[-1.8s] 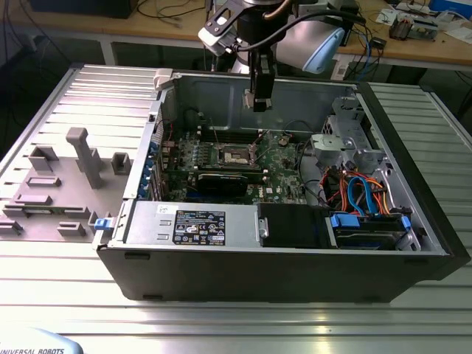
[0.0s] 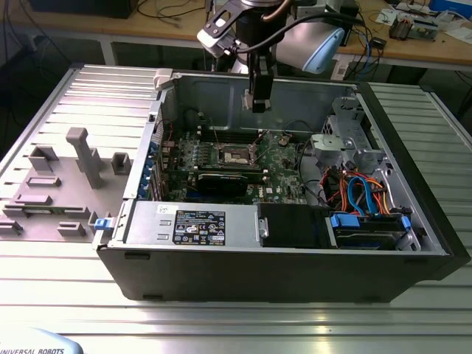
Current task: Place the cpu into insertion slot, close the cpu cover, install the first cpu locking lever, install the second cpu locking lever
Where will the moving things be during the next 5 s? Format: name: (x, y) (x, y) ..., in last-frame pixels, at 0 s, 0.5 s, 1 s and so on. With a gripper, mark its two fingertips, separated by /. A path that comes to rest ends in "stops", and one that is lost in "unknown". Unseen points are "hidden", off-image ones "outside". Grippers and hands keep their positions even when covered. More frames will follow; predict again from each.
silver square CPU: (257, 103) (256, 103) (256, 104) (256, 105) (256, 106) (256, 107) (255, 107) (254, 109) (253, 110) stops
gripper: (257, 111)/(255, 97) (257, 112)/(255, 98) (257, 113)/(255, 98) (257, 113)/(254, 99) (257, 114)/(254, 100) (257, 115)/(254, 100) (256, 115)/(254, 101) (256, 116)/(253, 102) (254, 119)/(252, 104) stops

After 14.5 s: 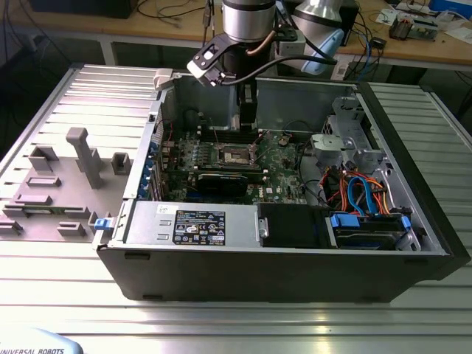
silver square CPU: (244, 123) (243, 124) (243, 124) (242, 125) (241, 125) (241, 130) (240, 133) (240, 137) (239, 141) (238, 145) (238, 148)
gripper: (245, 132)/(243, 117) (244, 132)/(243, 118) (244, 132)/(243, 118) (244, 132)/(243, 118) (242, 134)/(241, 119) (242, 138)/(240, 123) (241, 142)/(240, 128) (241, 147)/(240, 133) (240, 151)/(239, 136) (239, 155)/(239, 140) (238, 158)/(238, 144)

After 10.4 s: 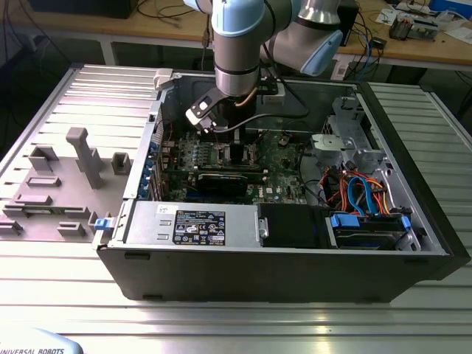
gripper: (236, 164)/(236, 150) (236, 164)/(236, 150) (236, 165)/(236, 149) (236, 163)/(236, 147) (236, 160)/(235, 144) (235, 156)/(235, 148) (235, 153)/(235, 151) stops

